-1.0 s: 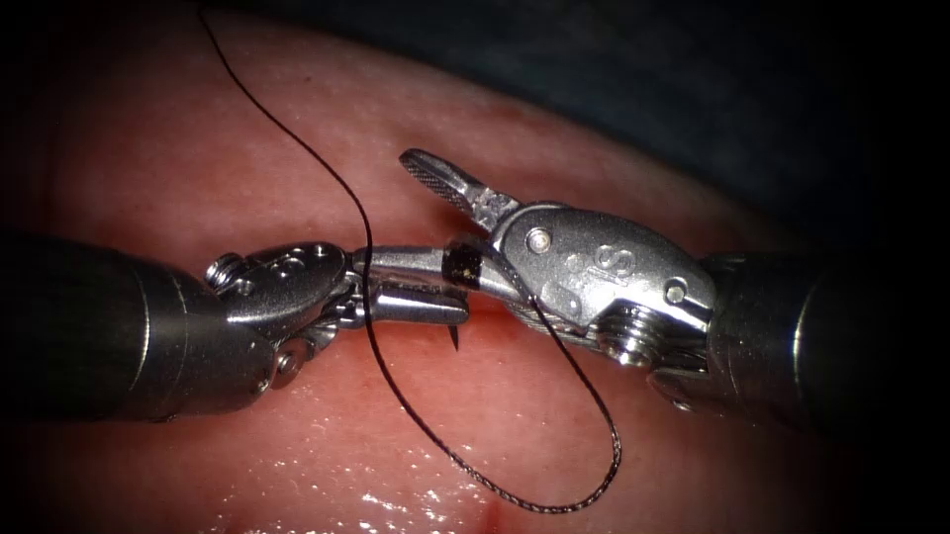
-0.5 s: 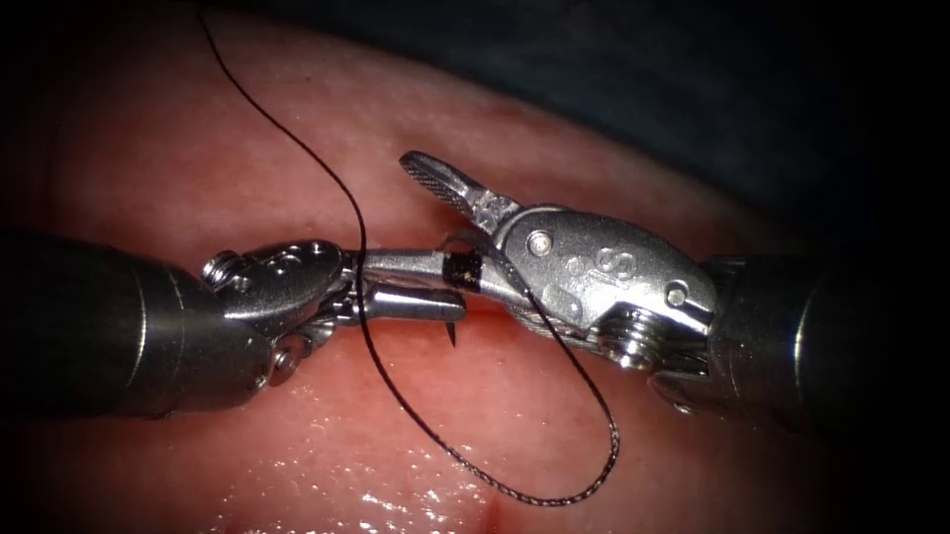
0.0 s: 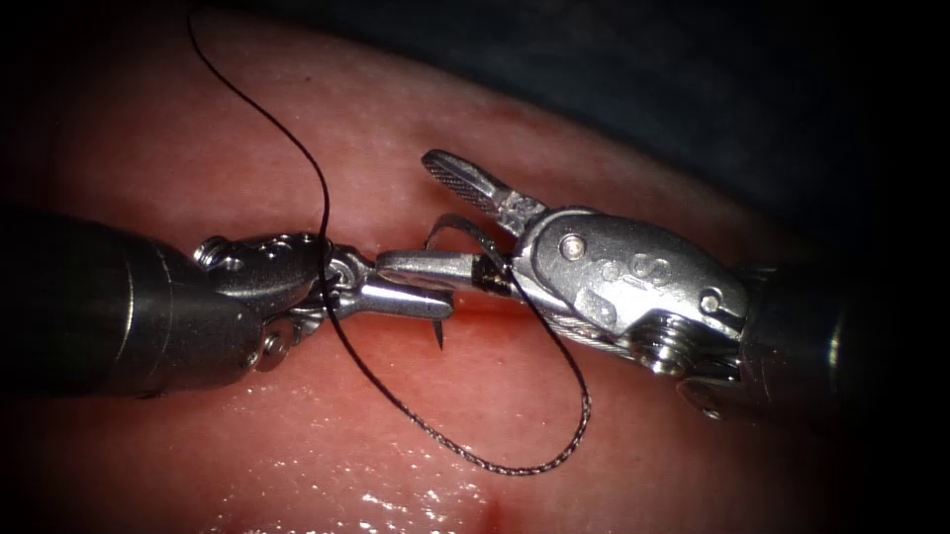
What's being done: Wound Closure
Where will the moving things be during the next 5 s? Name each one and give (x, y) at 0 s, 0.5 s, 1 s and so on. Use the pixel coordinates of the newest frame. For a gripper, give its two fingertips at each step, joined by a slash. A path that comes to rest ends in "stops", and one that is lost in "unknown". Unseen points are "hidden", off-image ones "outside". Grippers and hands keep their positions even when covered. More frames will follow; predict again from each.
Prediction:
curved suture needle: (450, 264) (433, 273) (431, 287) (429, 301) (431, 311) (432, 314) (434, 312) (435, 306) (449, 293) (457, 266) (463, 235)
black suture thread: (338, 323) (252, 319) (226, 321) (199, 323) (198, 319) (193, 296) (193, 277) (191, 259) (214, 248) (229, 244) (240, 241)
left gripper: (450, 298)/(451, 311) (442, 310)/(441, 320) (448, 318)/(442, 332) (454, 326)/(444, 344) (456, 336)/(442, 355) (457, 338)/(436, 360) (455, 323)/(403, 355) (422, 285)/(401, 356) (386, 275)/(400, 379) (361, 294)/(380, 386) (338, 319)/(355, 388)
right gripper: (425, 156)/(377, 264) (416, 179)/(389, 298) (406, 177)/(381, 294) (396, 175)/(373, 291) (393, 184)/(375, 284) (385, 220)/(380, 256) (390, 217)/(385, 252) (394, 212)/(389, 245) (410, 204)/(406, 236) (424, 178)/(417, 210) (436, 149)/(427, 179)

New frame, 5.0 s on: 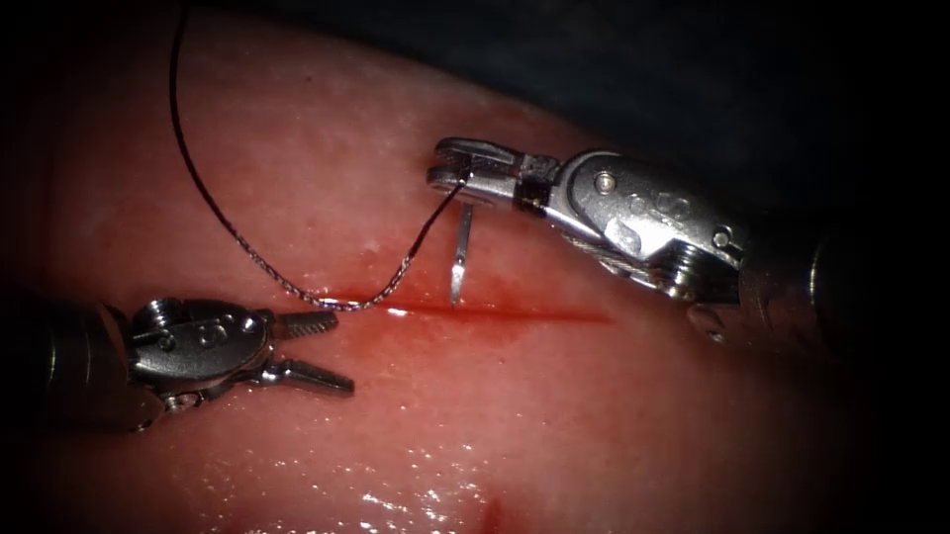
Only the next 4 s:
curved suture needle: (463, 233) (428, 213) (405, 185) (385, 164) (357, 175) (343, 203) (343, 219) (344, 235) (346, 250)
black suture thread: (240, 240) (188, 251) (166, 279) (160, 285) (157, 337) (152, 362) (150, 369) (148, 374) (146, 379)
left gripper: (337, 320)/(353, 389) (312, 339)/(328, 392) (313, 352)/(327, 402) (316, 362)/(328, 403) stops
right gripper: (436, 147)/(427, 177) (398, 136)/(390, 164) (373, 120)/(367, 151) (357, 99)/(350, 130) (327, 114)/(321, 144) (316, 140)/(312, 169) (316, 158)/(312, 186) (317, 174)/(313, 203) (319, 191)/(314, 219)

